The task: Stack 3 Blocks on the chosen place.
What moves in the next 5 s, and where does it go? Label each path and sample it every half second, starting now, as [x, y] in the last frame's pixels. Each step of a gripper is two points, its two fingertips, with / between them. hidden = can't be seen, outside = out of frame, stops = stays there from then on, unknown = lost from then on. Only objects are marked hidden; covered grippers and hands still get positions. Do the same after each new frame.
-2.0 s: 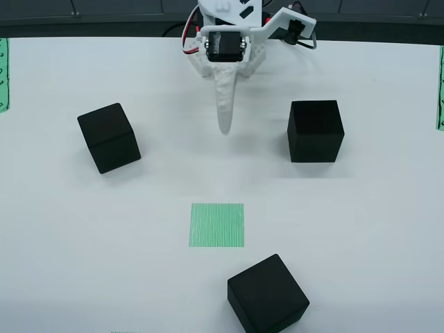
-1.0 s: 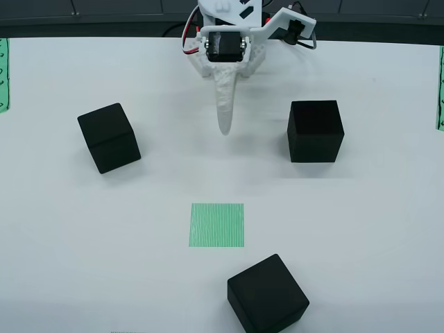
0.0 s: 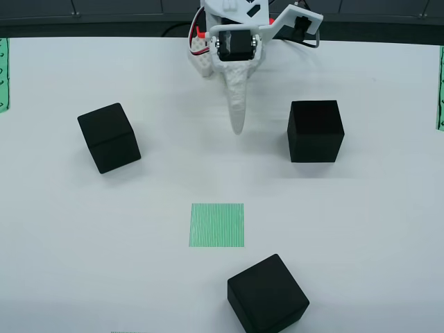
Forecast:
black cube: [316, 131] [316, 131] [316, 131] [316, 131] [316, 131] [316, 131] [304, 141] [275, 165] [247, 189] [219, 206] [213, 212]
gripper: [237, 134]/[237, 134] [272, 108]/[272, 108] [321, 81]/[321, 82] [310, 98]/[316, 121] [299, 93]/[307, 139] [306, 95]/[321, 141] [305, 108]/[316, 143] [297, 124]/[299, 154] [262, 161]/[249, 193] [227, 180]/[212, 215] [218, 188]/[209, 226]

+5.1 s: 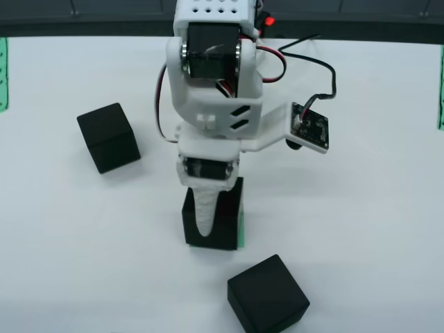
black cube: [213, 212] [214, 210] [217, 202] [214, 212] stops
black cube: [268, 296] [268, 296] [268, 296] [268, 296] [268, 296] [268, 296] [268, 296] [268, 296] [262, 293] [251, 286] [230, 237]
gripper: [217, 188]/[208, 226] [217, 182]/[208, 223] [217, 176]/[206, 236] [194, 178]/[169, 240] [212, 167]/[192, 224] [251, 217]/[267, 280] [249, 242]/[295, 299] [239, 257]/[280, 315] [245, 263]/[280, 312] [244, 266]/[272, 305] [229, 215]/[256, 250]

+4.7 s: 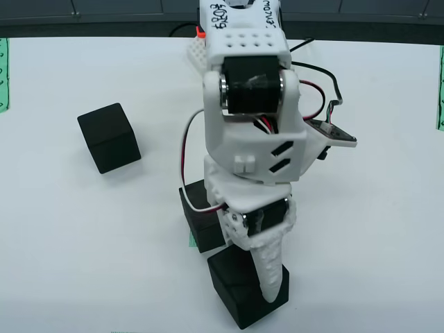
black cube: [248, 283] [218, 207] [211, 176] [209, 178] [207, 185] stops
gripper: [240, 256]/[267, 294] [210, 184]/[235, 216] [201, 149]/[218, 178] [203, 153]/[220, 185] [201, 161]/[218, 193] [194, 160]/[213, 201] [151, 117]/[168, 148] [107, 94]/[119, 126] [89, 96]/[101, 131] [104, 113]/[119, 148] [104, 117]/[119, 153]

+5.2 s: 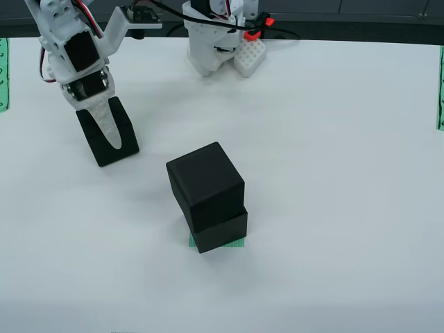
black cube: [205, 187] [205, 187] [205, 187] [205, 187] [205, 187] [205, 187] [205, 187] [202, 187] [202, 187] [189, 184] [189, 185]
black cube: [108, 131] [110, 128] [91, 118] [128, 99] [187, 107] [199, 127] [210, 133] [206, 142] [202, 144] [214, 262] [173, 318]
gripper: [106, 119]/[118, 147] [108, 114]/[120, 140] [77, 105]/[90, 131] [129, 86]/[140, 101] [195, 97]/[196, 111] [206, 113]/[203, 134] [215, 118]/[213, 140] [213, 127]/[211, 150] [209, 128]/[206, 153] [200, 120]/[190, 161] [199, 120]/[188, 161]

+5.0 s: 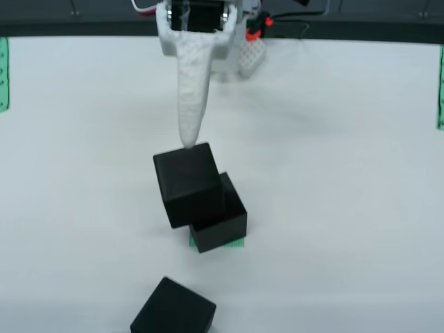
black cube: [173, 318] [168, 305] [168, 305] [168, 305] [168, 305] [168, 305] [168, 305] [168, 305] [166, 306] [152, 312] [134, 322]
gripper: [199, 120]/[188, 161] [189, 120]/[180, 160] [126, 131]/[118, 175] [78, 156]/[96, 206] [56, 195]/[119, 236] [57, 232]/[140, 266] [65, 253]/[168, 274] [85, 286]/[188, 298] [94, 304]/[197, 314] [95, 317]/[181, 326] [95, 322]/[156, 328]

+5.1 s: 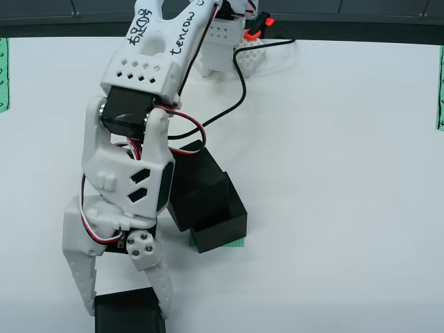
black cube: [130, 324] [115, 312] [101, 300] [91, 270] [122, 198] [183, 131] [193, 117] [178, 124] [175, 133] [174, 140] [173, 139]
gripper: [96, 323]/[153, 329] [95, 315]/[150, 321] [64, 301]/[122, 312] [37, 274]/[101, 289] [63, 181]/[139, 199] [147, 99]/[220, 111] [144, 101]/[208, 113] [138, 103]/[200, 116] [141, 110]/[200, 123] [138, 116]/[195, 130] [137, 114]/[194, 127]

